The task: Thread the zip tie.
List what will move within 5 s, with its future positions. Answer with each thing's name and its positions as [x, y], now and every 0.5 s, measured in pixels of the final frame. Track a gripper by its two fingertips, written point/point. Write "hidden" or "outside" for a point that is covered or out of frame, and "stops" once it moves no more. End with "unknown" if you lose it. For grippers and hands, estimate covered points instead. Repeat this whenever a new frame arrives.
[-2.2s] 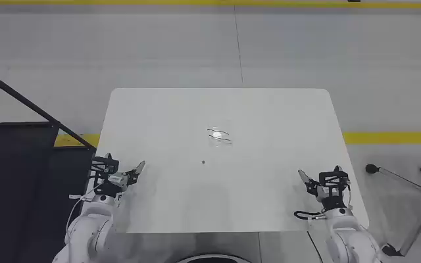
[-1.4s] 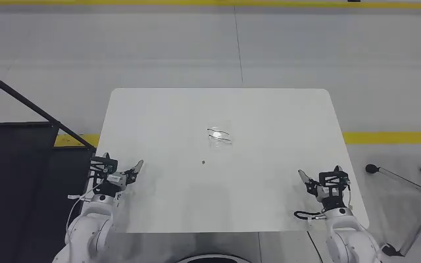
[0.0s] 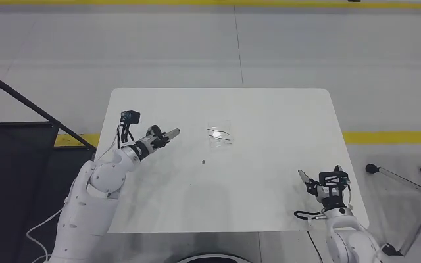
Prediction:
robot's left gripper: [157, 130]/[180, 131] [184, 128]/[200, 120] [187, 130]/[202, 120] [194, 129]/[208, 119] [203, 129]/[211, 123] [204, 129]/[212, 123] [206, 129]/[213, 125] [208, 129]/[212, 126] [209, 128]/[211, 126] [209, 124]/[209, 123] [217, 120]/[217, 120]
robot's right gripper: [297, 171]/[339, 168] [297, 172]/[339, 168] [297, 171]/[339, 168] [297, 171]/[339, 168] [297, 171]/[339, 168] [297, 171]/[339, 168] [297, 171]/[339, 168] [297, 171]/[339, 168] [297, 171]/[339, 168] [297, 171]/[339, 168] [290, 161]/[330, 156]

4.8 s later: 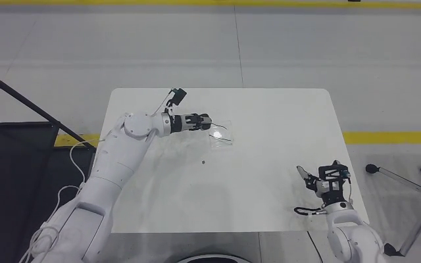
black zip tie: [216, 125] [230, 128] [237, 132] [243, 137] [247, 139] [250, 141] [252, 146] [253, 147] [251, 148] [259, 139] [266, 129]
robot's left gripper: [212, 120]/[212, 120] [224, 122]/[224, 122] [224, 122]/[224, 122] [234, 129]/[234, 129] [241, 133]/[241, 133] [244, 137]/[244, 137] [244, 138]/[244, 138] [245, 139]/[245, 139] [245, 141]/[245, 141] [244, 141]/[244, 141] [235, 117]/[240, 117]
robot's right gripper: [295, 167]/[337, 163] [287, 153]/[324, 149] [288, 151]/[323, 150] [285, 154]/[278, 160] [280, 152]/[271, 155] [281, 146]/[268, 151] [268, 146]/[260, 150] [263, 149]/[258, 151] [261, 149]/[257, 151] [258, 150]/[257, 150] [264, 141]/[264, 141]

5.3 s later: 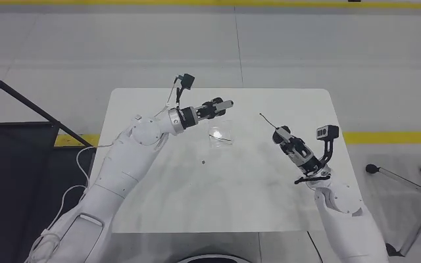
black zip tie: [270, 124] [273, 121] [270, 120] [266, 120] [267, 120] [265, 120] [255, 114] [225, 113] [183, 117] [169, 118] [156, 120]
robot's left gripper: [223, 105]/[232, 103] [225, 108]/[233, 107] [248, 111]/[252, 109] [261, 114]/[264, 112] [266, 116]/[268, 115] [268, 115]/[269, 115] [267, 115]/[267, 115] [226, 101]/[226, 101] [184, 113]/[184, 113] [166, 109]/[166, 109] [153, 115]/[153, 115]
robot's right gripper: [277, 127]/[277, 127] [279, 125]/[279, 126] [271, 126]/[271, 126] [271, 125]/[271, 125] [272, 125]/[272, 125] [272, 125]/[272, 125] [272, 127]/[272, 127] [264, 132]/[269, 124] [259, 133]/[267, 122] [194, 151]/[220, 122] [187, 141]/[215, 117]

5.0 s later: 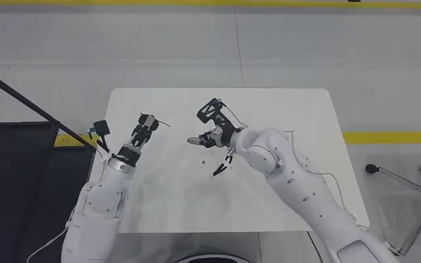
black zip tie: [156, 120] [158, 119] [154, 118] [153, 118] [152, 117] [154, 117] [155, 117] [172, 116] [200, 122] [209, 127] [218, 132]
black zip tie: hidden hidden [220, 138] [220, 138] [220, 138] [217, 136] [214, 134] [211, 111] [236, 108] [241, 112] [246, 116]
robot's left gripper: [153, 115]/[153, 115] [155, 113]/[155, 113] [149, 114]/[150, 114] [150, 113]/[150, 113] [149, 112]/[149, 112] [149, 112]/[149, 112] [152, 112]/[152, 112] [169, 111]/[169, 111] [199, 115]/[200, 115] [219, 124]/[219, 125] [220, 126]/[221, 126]
robot's right gripper: [187, 141]/[215, 117] [190, 140]/[219, 116] [198, 137]/[221, 122] [202, 139]/[221, 127] [204, 137]/[216, 130] [208, 133]/[209, 132] [207, 128]/[208, 128] [208, 102]/[208, 102] [228, 103]/[228, 103] [248, 113]/[248, 113] [247, 114]/[247, 113]

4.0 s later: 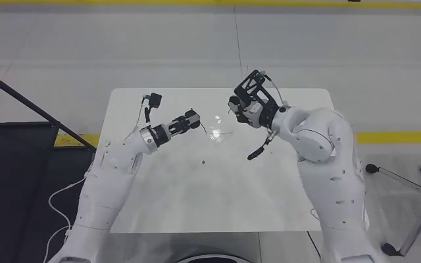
black zip tie: [200, 122] [209, 127] [218, 132] [227, 137] [228, 140] stops
black zip tie: [236, 108] [241, 112] [246, 116] [251, 119] [248, 124] [245, 128] [246, 128] [246, 128] [246, 127] [245, 123] [245, 119]
robot's left gripper: [199, 115]/[200, 115] [219, 124]/[219, 125] [220, 126]/[221, 126] [230, 133]/[230, 133] [234, 139]/[234, 139] stops
robot's right gripper: [228, 103]/[228, 103] [248, 113]/[248, 113] [247, 114]/[247, 113] [249, 115]/[249, 115] [243, 126]/[243, 125] [241, 125]/[241, 124] [241, 123]/[241, 123] [242, 124]/[242, 123] [241, 124]/[241, 124] [242, 120]/[242, 120] [245, 113]/[245, 112]

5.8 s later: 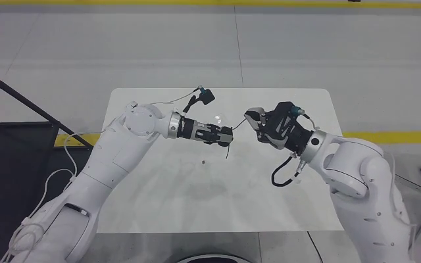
black zip tie: [245, 120] [252, 116] [252, 118] [249, 125] [245, 131] [245, 133] [245, 133] [245, 132] [244, 128] [244, 124] [244, 121]
robot's right gripper: [244, 114]/[244, 114] [249, 108]/[249, 107] [245, 116]/[245, 116] [240, 132]/[240, 132] [239, 130]/[239, 130] [238, 131]/[238, 130] [238, 131]/[239, 130] [238, 132]/[238, 131] [238, 131]/[239, 131] [239, 123]/[239, 123] [245, 113]/[245, 113]

